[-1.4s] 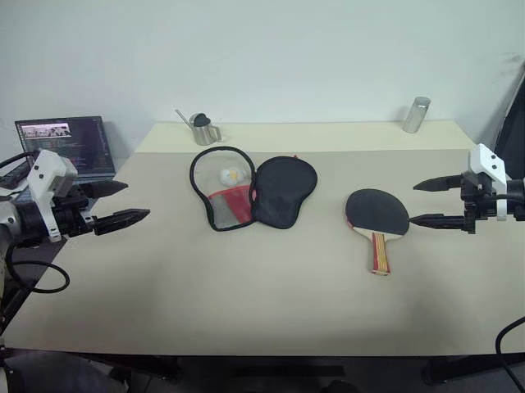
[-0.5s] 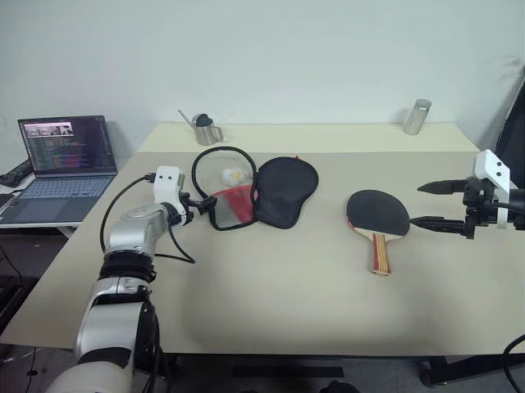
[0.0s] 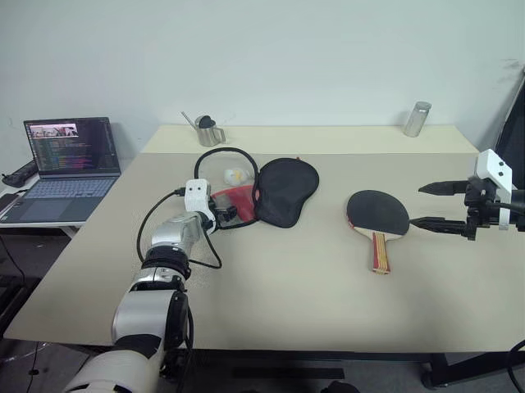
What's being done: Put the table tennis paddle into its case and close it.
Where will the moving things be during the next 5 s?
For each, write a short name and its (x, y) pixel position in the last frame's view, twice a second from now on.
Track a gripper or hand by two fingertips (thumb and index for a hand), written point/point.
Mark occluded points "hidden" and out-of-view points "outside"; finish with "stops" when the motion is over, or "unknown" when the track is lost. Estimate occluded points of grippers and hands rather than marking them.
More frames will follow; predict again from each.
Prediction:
black and red paddle case: (255, 189) (266, 190) (278, 190) (287, 193) (291, 192) (295, 191) (293, 196) (294, 196) (294, 196) (283, 196) (276, 198)
white plush zipper charm: (235, 176) (239, 174) (242, 173) (245, 172) (249, 173) (253, 173) (254, 173) (257, 173) (257, 172) (246, 174) (238, 176)
left gripper: (218, 201)/(236, 210) (234, 204)/(247, 211) (249, 206)/(258, 211) (263, 211)/(270, 214) (269, 210)/(276, 213) (273, 209)/(279, 211) (255, 215)/(267, 222) (216, 210)/(235, 226) (216, 209)/(235, 230) (223, 209)/(242, 230) (219, 208)/(239, 228)
right gripper: (418, 190)/(409, 221) (418, 189)/(410, 220) (419, 189)/(411, 220) (420, 188)/(411, 220) (421, 189)/(412, 220) (420, 189)/(411, 220) (418, 191)/(409, 222) (411, 207)/(391, 226) (399, 222)/(376, 231) (390, 240)/(369, 244) (384, 236)/(373, 238)

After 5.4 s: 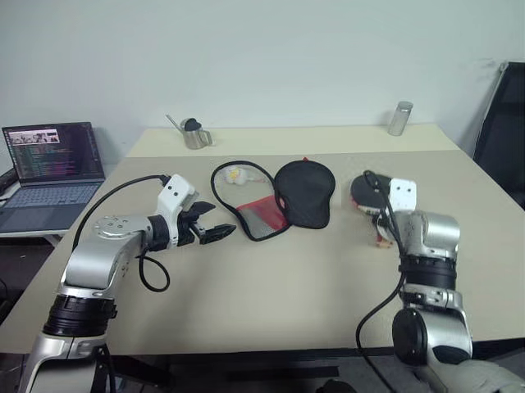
table tennis paddle: (378, 204) (315, 151) (301, 171) (294, 180) (296, 184) (297, 186) (299, 186) (305, 186) stops
black and red paddle case: (274, 197) (266, 196) (265, 196) (264, 196) (264, 196) (265, 196) (268, 196) (274, 196) (283, 192) (299, 190) (308, 192)
left gripper: (216, 206)/(236, 227) (212, 207)/(234, 228) (206, 213)/(229, 233) (203, 214)/(227, 233) (203, 212)/(227, 232) (191, 196)/(218, 212) (197, 197)/(221, 208) (218, 209)/(232, 214) (241, 203)/(250, 206) (272, 186)/(282, 188) (269, 153)/(278, 154)
right gripper: (385, 218)/(376, 219) (322, 173)/(313, 174) (308, 194)/(299, 195) (301, 203)/(291, 205) (308, 204)/(286, 205) (309, 184)/(284, 187) (317, 178)/(298, 194) (319, 184)/(303, 209) (331, 177)/(314, 204) (362, 160)/(339, 182) (361, 161)/(349, 168)

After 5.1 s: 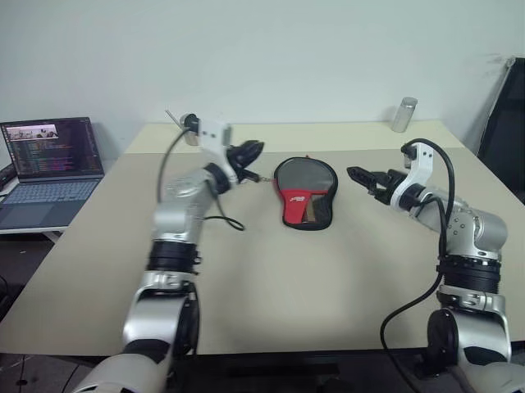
table tennis paddle: (306, 187) (308, 187) (300, 187) (295, 187) (293, 192) (295, 223) (297, 252) (294, 267) stops
black and red paddle case: (306, 192) (308, 192) (300, 192) (295, 192) (293, 197) (296, 229) (297, 258) (295, 274) (296, 279) stops
white plush zipper charm: (237, 173) (240, 173) (231, 174) (227, 175) (230, 179) (247, 192) (258, 203) (256, 216) stops
left gripper: (257, 142)/(265, 143) (218, 176)/(241, 192) (221, 188)/(243, 207) (223, 189)/(246, 208) (226, 188)/(248, 207) (232, 190)/(253, 210) (238, 193)/(257, 214) (238, 193)/(257, 213) (235, 192)/(255, 212) (217, 179)/(242, 190) (237, 192)/(262, 201)
right gripper: (351, 168)/(346, 170) (338, 196)/(341, 203) (313, 199)/(317, 211) (306, 206)/(310, 214) (304, 216)/(308, 221) (309, 243)/(311, 250) (313, 267)/(314, 276) (311, 283)/(313, 291) (326, 304)/(329, 310) (320, 227)/(307, 248) (294, 235)/(275, 259)

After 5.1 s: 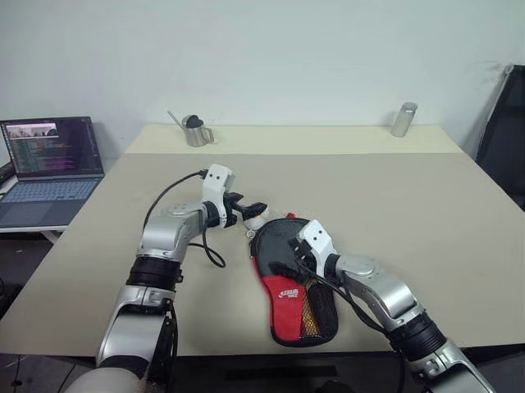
white plush zipper charm: (257, 218) (258, 217) (251, 214) hidden hidden hidden hidden hidden (308, 208) (305, 207) (300, 207)
white handheld controller: hidden hidden hidden hidden (13, 156) (49, 182) (51, 207) (12, 211) hidden hidden hidden
left gripper: (244, 196)/(267, 205) (250, 208)/(273, 216) (249, 209)/(261, 213) (258, 198)/(268, 200) (277, 196)/(283, 202) (313, 197)/(316, 207) (318, 203)/(321, 214) (318, 195)/(320, 223) (316, 176)/(326, 203) (307, 197)/(320, 221) (297, 237)/(313, 257)
right gripper: (288, 242)/(268, 265) (286, 246)/(267, 271) (286, 247)/(266, 272) (282, 252)/(264, 278) (279, 257)/(261, 283) (277, 264)/(259, 293) (276, 266)/(258, 296) (274, 264)/(254, 294) (288, 262)/(269, 290) (320, 226)/(302, 251) (343, 177)/(326, 198)
human hand: outside outside outside outside (6, 168)/(11, 180) (48, 208)/(70, 179) (47, 234)/(84, 190) (10, 231)/(51, 185) outside outside outside

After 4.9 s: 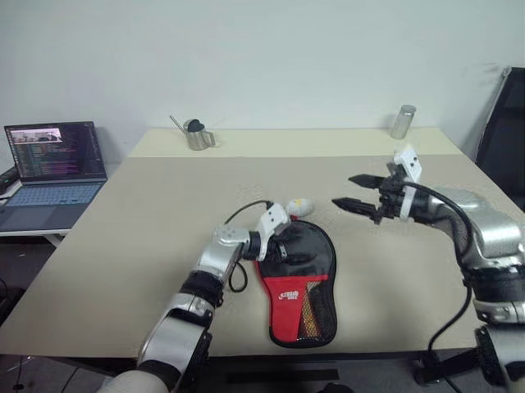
table tennis paddle: (297, 273) (297, 273) (295, 273) (294, 273) (295, 273) (301, 272) (307, 273) (310, 274) (312, 275) stops
black and red paddle case: (298, 281) (298, 281) (296, 281) (294, 281) (296, 281) (302, 279) (308, 280) (310, 281) (312, 282) stops
white plush zipper charm: (300, 207) (299, 208) (296, 208) (294, 207) (301, 204) (328, 197) (361, 213) (367, 246) (370, 260) (372, 266) (380, 286)
left gripper: (299, 237)/(315, 257) (288, 235)/(304, 259) (279, 240)/(297, 264) (271, 244)/(290, 269) (274, 241)/(293, 265) (281, 239)/(301, 262) (289, 238)/(308, 260) (292, 237)/(311, 259) (296, 233)/(315, 253) (314, 240)/(332, 259) (322, 242)/(339, 262)
right gripper: (348, 179)/(331, 201) (316, 169)/(295, 184) (307, 187)/(290, 198) (298, 204)/(287, 211) (305, 203)/(297, 210) (331, 195)/(323, 203) (367, 208)/(361, 216) (375, 239)/(370, 248) (379, 255)/(375, 264) (381, 261)/(377, 271) (390, 280)/(388, 291)
human hand: outside outside outside (40, 205)/(51, 209) (30, 200)/(35, 185) (25, 207)/(38, 199) outside outside outside outside outside

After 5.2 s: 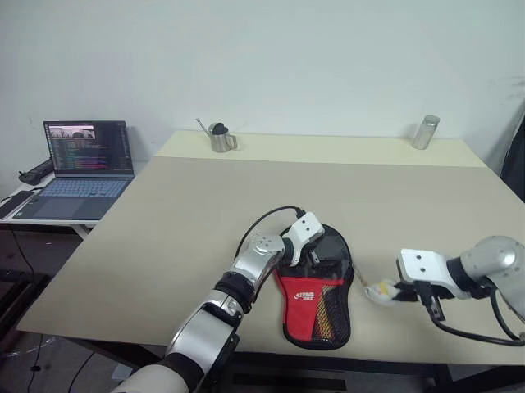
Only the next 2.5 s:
white plush zipper charm: (383, 292) (397, 380) (396, 381) (348, 384) (340, 379) (339, 377)
left gripper: (325, 242)/(341, 263) (327, 244)/(344, 264) (327, 244)/(344, 264) (319, 238)/(334, 259) (270, 214)/(280, 241) (180, 206)/(186, 237)
right gripper: (394, 286)/(392, 298) (411, 373)/(412, 388) (408, 373)/(410, 388) (385, 325)/(398, 369) (396, 239)/(399, 276) (461, 232)/(459, 266)

